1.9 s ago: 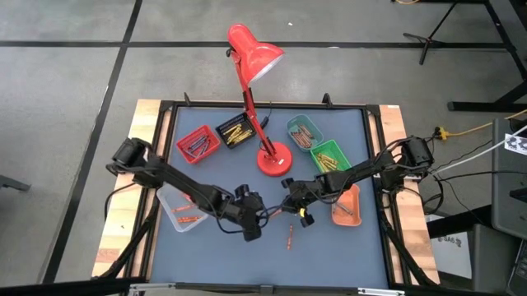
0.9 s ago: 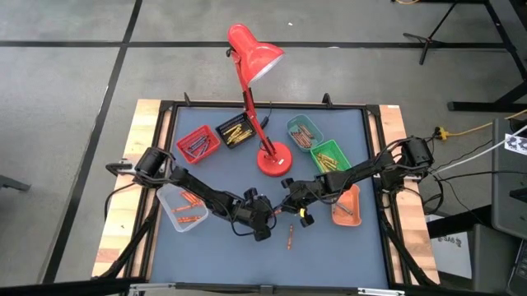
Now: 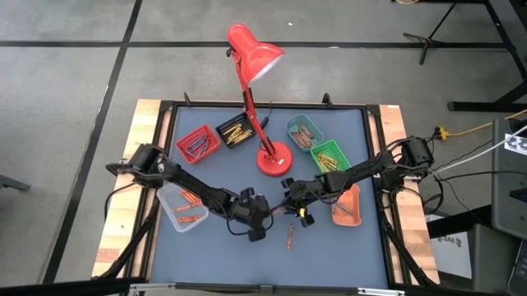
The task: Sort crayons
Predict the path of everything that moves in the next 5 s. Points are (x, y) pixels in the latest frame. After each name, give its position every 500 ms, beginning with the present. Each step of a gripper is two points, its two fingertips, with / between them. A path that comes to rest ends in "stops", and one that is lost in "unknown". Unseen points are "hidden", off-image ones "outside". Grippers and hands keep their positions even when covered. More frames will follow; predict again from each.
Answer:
orange crayon: (290, 237) (290, 237) (290, 237) (290, 237) (290, 237) (289, 238) (288, 239) (285, 240) (279, 237) (268, 220) (261, 213)
robot's left gripper: (267, 215)/(267, 216) (243, 210)/(243, 210) (193, 210)/(193, 211) (177, 204)/(178, 208) (198, 201)/(201, 208) (208, 204)/(211, 211) (210, 204)/(212, 211) (215, 201)/(218, 208) (217, 202)/(220, 209) (223, 203)/(225, 211) (236, 207)/(237, 214)
robot's right gripper: (284, 213)/(281, 206) (286, 213)/(283, 207) (292, 225)/(287, 219) (298, 241)/(292, 236) (293, 237)/(288, 231) (294, 236)/(288, 230) (294, 236)/(289, 231) (292, 234)/(291, 233) (288, 233)/(287, 232) (274, 214)/(274, 212) (267, 213)/(267, 212)

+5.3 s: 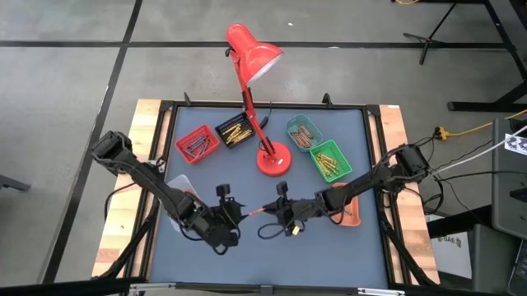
orange crayon: (259, 211) (256, 208) (254, 205) (254, 205) (250, 206) hidden hidden hidden hidden (175, 199) (175, 199)
robot's left gripper: (247, 207)/(248, 215) (254, 202)/(255, 210) (255, 202)/(256, 209) (255, 205)/(255, 206) (255, 205)/(256, 206) (227, 209)/(227, 209) (184, 194)/(184, 195) (183, 196)/(183, 196) (190, 188)/(193, 194) (247, 179)/(247, 179) (220, 140)/(220, 141)
robot's right gripper: (264, 209)/(264, 207) (260, 205)/(260, 203) (258, 204)/(258, 203) (258, 204)/(258, 203) (258, 206)/(258, 201) (259, 209)/(258, 199) (259, 209)/(259, 199) (259, 209)/(259, 199) (260, 208)/(260, 198) (284, 189)/(284, 178) (327, 162)/(328, 150)

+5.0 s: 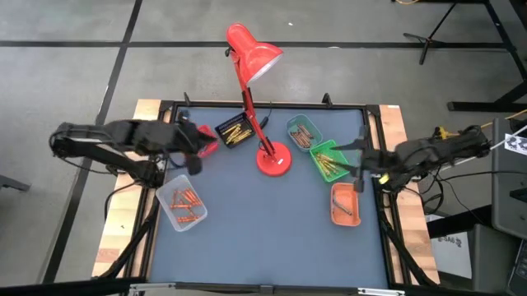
robot's left gripper: (220, 140)/(220, 141) (190, 132)/(190, 133) (197, 147)/(197, 147) (207, 155)/(207, 155) stops
robot's right gripper: (327, 162)/(328, 150) (347, 158)/(348, 147) (336, 169)/(336, 159) (331, 175)/(331, 165) (328, 179)/(328, 170) (326, 178)/(327, 169) (325, 175)/(325, 166) (328, 170)/(329, 161) stops

